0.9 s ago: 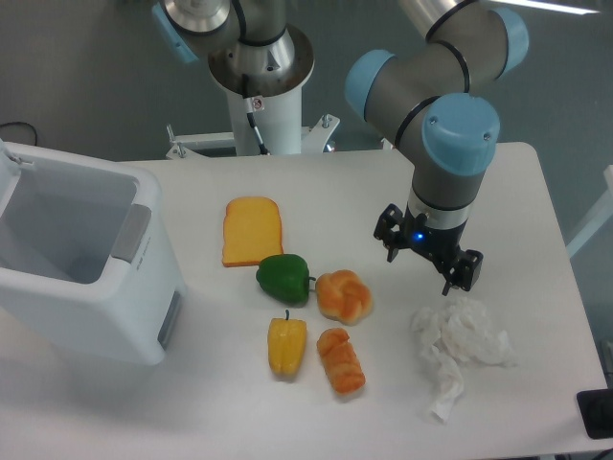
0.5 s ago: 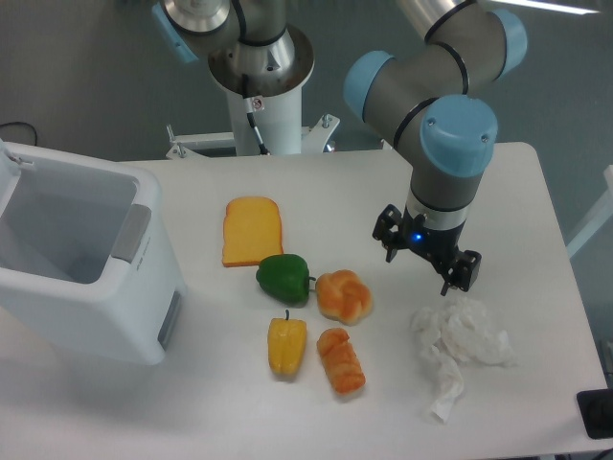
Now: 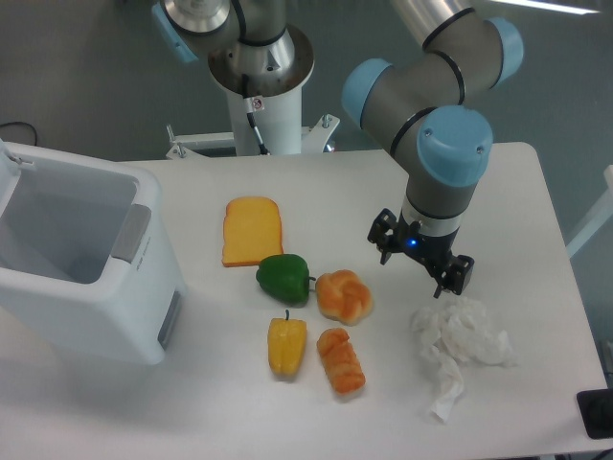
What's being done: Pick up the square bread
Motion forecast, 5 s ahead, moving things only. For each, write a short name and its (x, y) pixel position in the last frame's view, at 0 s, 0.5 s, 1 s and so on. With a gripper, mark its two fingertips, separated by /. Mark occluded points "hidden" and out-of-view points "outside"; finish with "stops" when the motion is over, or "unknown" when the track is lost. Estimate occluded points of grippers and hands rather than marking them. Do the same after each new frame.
oblong orange bread roll: (341, 361) (341, 361) (341, 361) (341, 361) (341, 361) (342, 362) (348, 363) (365, 345) (349, 335) (337, 335) (337, 335)
gripper: (435, 291)/(386, 261) (406, 302)/(358, 274) (374, 324)/(329, 297) (362, 341)/(318, 312) (358, 345)/(324, 323) (352, 343)/(329, 328) (351, 341)/(336, 332) (383, 332)/(366, 324) (400, 311)/(396, 309) (388, 321)/(340, 294) (374, 341)/(327, 319)

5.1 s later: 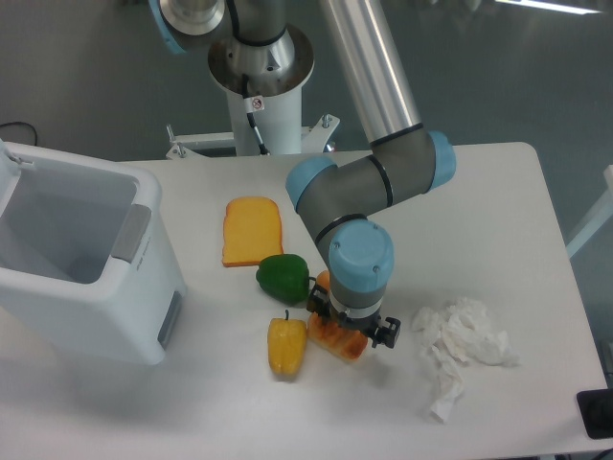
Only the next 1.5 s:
oblong orange bread roll: (337, 335) (343, 338) (361, 338) (379, 336)
gripper: (374, 342)/(327, 320) (346, 334)/(346, 334) (377, 330)/(377, 330) (391, 319)/(391, 319)

